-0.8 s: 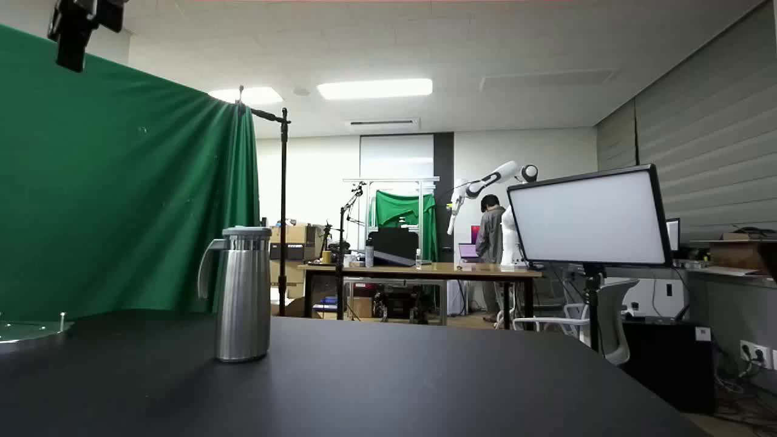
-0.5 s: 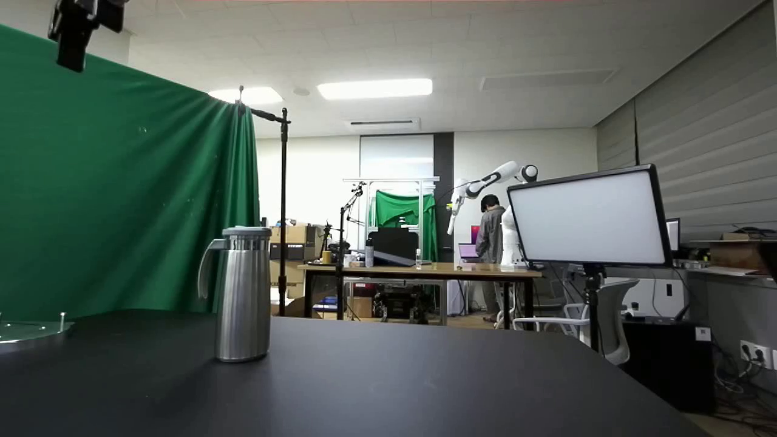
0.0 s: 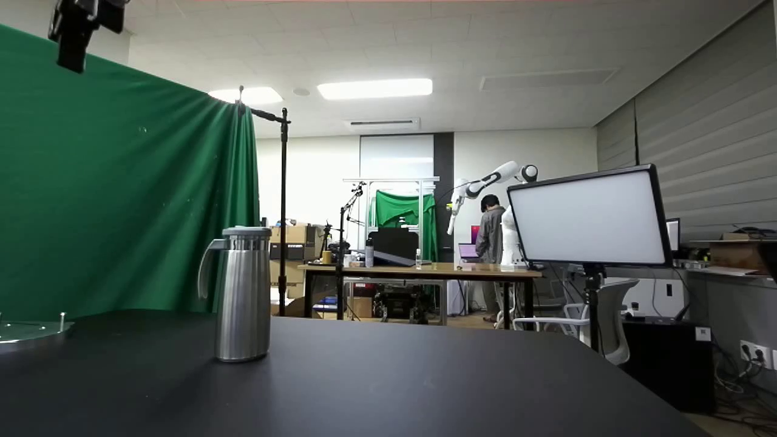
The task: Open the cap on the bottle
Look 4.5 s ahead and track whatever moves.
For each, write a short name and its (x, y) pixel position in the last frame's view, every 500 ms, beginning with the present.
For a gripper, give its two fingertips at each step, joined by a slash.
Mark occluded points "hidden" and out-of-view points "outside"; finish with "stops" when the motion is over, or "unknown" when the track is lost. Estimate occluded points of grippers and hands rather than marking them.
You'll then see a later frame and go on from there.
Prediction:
black robot gripper: (70, 70)/(112, 30) (138, 106)/(177, 79) (182, 120)/(219, 101) (225, 132)/(260, 121) (236, 142)/(268, 132) (240, 166)/(259, 160) (244, 194)/(248, 193) (241, 209)/(245, 208) (237, 227)/(242, 226) (237, 229)/(242, 228)

